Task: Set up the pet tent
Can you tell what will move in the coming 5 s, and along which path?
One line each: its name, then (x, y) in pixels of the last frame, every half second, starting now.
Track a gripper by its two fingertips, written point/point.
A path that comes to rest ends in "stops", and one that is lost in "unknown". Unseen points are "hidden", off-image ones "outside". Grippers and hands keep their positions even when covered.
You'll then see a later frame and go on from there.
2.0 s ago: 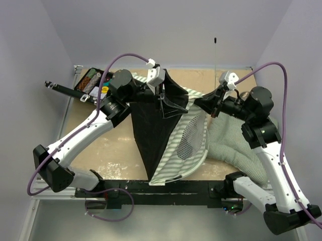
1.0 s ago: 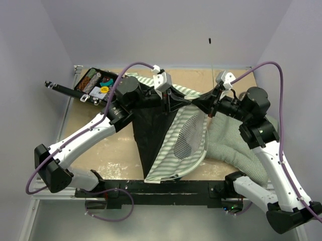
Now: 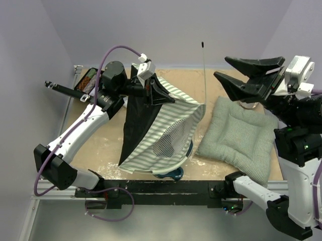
green striped pet tent: (159, 123) (159, 123) (159, 123) (147, 120) (135, 119) (133, 116) (133, 115) (132, 116) (132, 116) stops
robot's left gripper: (175, 99)/(175, 99) (175, 99)/(175, 100) (175, 99)/(175, 100) (170, 84)/(170, 84) (169, 80)/(169, 80) (170, 81)/(169, 81) (170, 80)/(170, 80) (170, 80)/(170, 80) (170, 83)/(170, 84) (170, 84)/(170, 84) (169, 86)/(169, 86)
robot's right gripper: (214, 69)/(223, 55) (199, 52)/(205, 43) (203, 48)/(203, 48) (195, 66)/(195, 66) (190, 78)/(190, 78) (180, 86)/(180, 86) (178, 88)/(178, 88) (177, 87)/(177, 87) (177, 89)/(177, 89) (177, 91)/(177, 91) (176, 92)/(176, 90)

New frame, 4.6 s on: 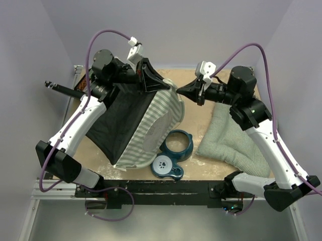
green striped pet tent: (133, 116) (135, 117) (136, 118) (127, 120) (120, 118) (115, 117) (121, 120) (136, 125) stops
robot's left gripper: (170, 85)/(170, 85) (166, 82)/(166, 82) (164, 82)/(164, 83) (170, 90)/(170, 91) (173, 98)/(173, 98) (174, 96)/(174, 97) (164, 85)/(164, 86) (161, 81)/(161, 82) (153, 77)/(153, 82) (153, 81)/(153, 81) (154, 81)/(154, 81)
robot's right gripper: (176, 90)/(176, 90) (175, 97)/(177, 90) (176, 95)/(176, 95) (173, 99)/(173, 99) (174, 105)/(174, 105) (173, 106)/(173, 106) (170, 107)/(172, 98) (173, 91)/(174, 91) (173, 92)/(173, 92) (173, 93)/(173, 93) (169, 91)/(169, 91)

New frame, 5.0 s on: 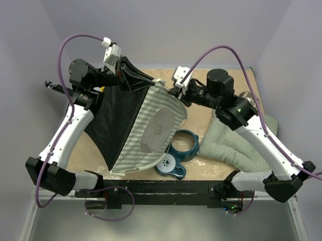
green striped pet tent: (135, 125) (133, 124) (123, 123) (131, 119) (147, 101) (153, 96) (155, 90) (155, 74) (150, 72) (149, 78) (165, 57)
robot's left gripper: (154, 81)/(154, 81) (156, 78)/(156, 79) (163, 84)/(163, 89) (157, 63)/(160, 76) (152, 55)/(157, 73) (165, 75)/(169, 89) (158, 62)/(158, 62) (148, 45)/(148, 45) (147, 43)/(147, 43) (148, 43)/(148, 43) (127, 28)/(138, 35)
robot's right gripper: (169, 91)/(169, 91) (170, 93)/(170, 93) (170, 97)/(170, 97) (171, 88)/(171, 88) (192, 70)/(192, 70) (189, 66)/(189, 66) (182, 70)/(193, 61) (202, 93)/(212, 90) (197, 88)/(205, 87) (187, 89)/(188, 89) (200, 59)/(200, 59)

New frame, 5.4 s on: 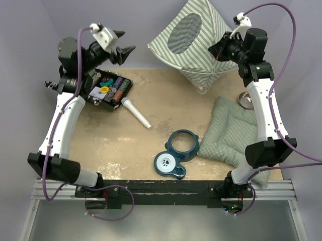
green striped pet tent: (194, 43) (192, 45) (190, 47) (185, 53) (184, 68) (183, 79) stops
green checked cushion: (238, 138) (238, 138) (238, 138) (238, 138) (239, 138) (240, 139) (240, 139) (240, 139) (240, 139) (241, 137) (244, 132)
robot's left gripper: (125, 33)/(135, 46) (169, 71)/(170, 85) (177, 74)/(178, 85) (178, 69)/(178, 69) (170, 61)/(170, 61) (164, 56)/(171, 60) (168, 67)/(177, 79) (203, 121)/(212, 130) (207, 123)/(220, 130) (206, 126)/(219, 133) (220, 131)/(221, 132)
robot's right gripper: (210, 49)/(210, 49) (202, 52)/(202, 52) (199, 53)/(199, 53) (193, 45)/(206, 42) (204, 39)/(223, 30) (201, 61)/(219, 50) (230, 93)/(247, 87) (268, 136)/(289, 136) (266, 148)/(285, 148) (260, 152)/(273, 152) (264, 147)/(264, 147)

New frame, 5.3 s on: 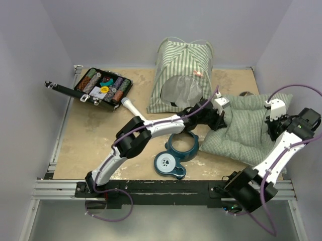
green checked cushion: (247, 129) (226, 120) (202, 112) (193, 113) (188, 113) (182, 113) (182, 111) (181, 109) stops
robot's left gripper: (227, 125)/(227, 125) (228, 103)/(228, 103) (199, 123)/(199, 123) (187, 123)/(187, 123) (189, 127)/(189, 127) (179, 111)/(179, 111) (181, 110)/(181, 110) (174, 104)/(178, 106) (146, 88)/(153, 91) (143, 92)/(149, 93) (159, 89)/(159, 89)
robot's right gripper: (269, 131)/(269, 131) (255, 116)/(255, 116) (216, 109)/(216, 109) (193, 121)/(193, 121) (187, 127)/(187, 127) (190, 111)/(190, 111) (200, 107)/(200, 107) (198, 103)/(198, 103) stops

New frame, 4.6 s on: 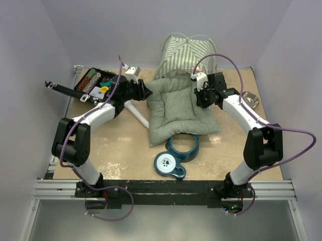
green striped pet tent: (185, 74) (186, 75) (187, 75) (186, 75) (186, 75) (186, 75) (187, 67) (187, 66) (188, 70) (189, 72) (189, 73)
green checked cushion: (180, 108) (181, 108) (182, 107) (182, 107) (182, 107) (182, 107) (185, 92) (187, 83) (187, 83) (188, 86) (188, 88)
robot's left gripper: (148, 92)/(152, 92) (172, 88)/(172, 88) (172, 81)/(177, 84) (161, 76)/(171, 84) (143, 114)/(154, 118) (148, 121)/(157, 123) (171, 98)/(171, 98) (174, 93)/(174, 93) (176, 80)/(177, 80) (149, 86)/(161, 90) (162, 98)/(171, 101)
robot's right gripper: (198, 104)/(198, 104) (198, 104)/(198, 104) (199, 102)/(199, 102) (195, 104)/(204, 99) (205, 109)/(218, 102) (204, 125)/(211, 119) (200, 103)/(200, 103) (198, 92)/(198, 92) (198, 74)/(201, 73) (203, 87)/(218, 82) (204, 94)/(215, 91)

